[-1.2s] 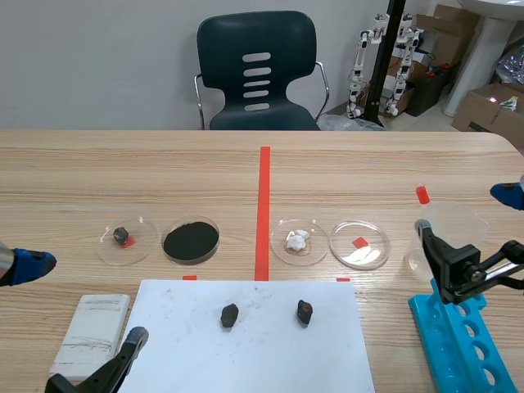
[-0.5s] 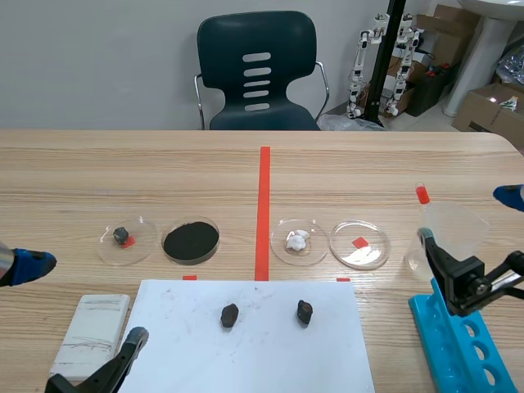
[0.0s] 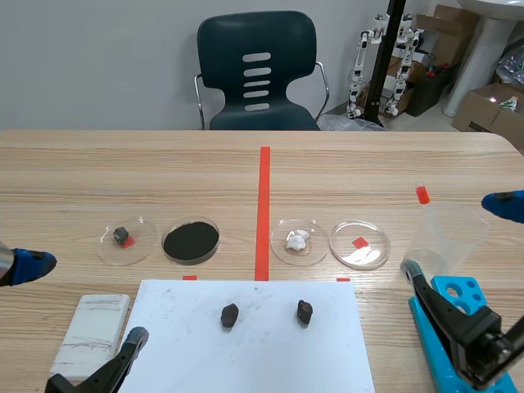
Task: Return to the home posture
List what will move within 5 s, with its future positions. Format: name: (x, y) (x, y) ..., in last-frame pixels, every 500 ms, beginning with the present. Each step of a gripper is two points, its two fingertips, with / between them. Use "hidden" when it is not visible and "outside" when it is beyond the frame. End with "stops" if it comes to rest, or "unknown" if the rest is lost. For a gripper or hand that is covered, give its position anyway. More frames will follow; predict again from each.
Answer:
right gripper: (483, 201)/(408, 263) (488, 234)/(422, 323) (493, 267)/(436, 383) (496, 264)/(436, 379) (495, 264)/(436, 379) (495, 264)/(436, 379) (495, 264)/(436, 379) (495, 262)/(436, 376) (494, 260)/(436, 373) (494, 263)/(436, 376) (494, 265)/(436, 377)

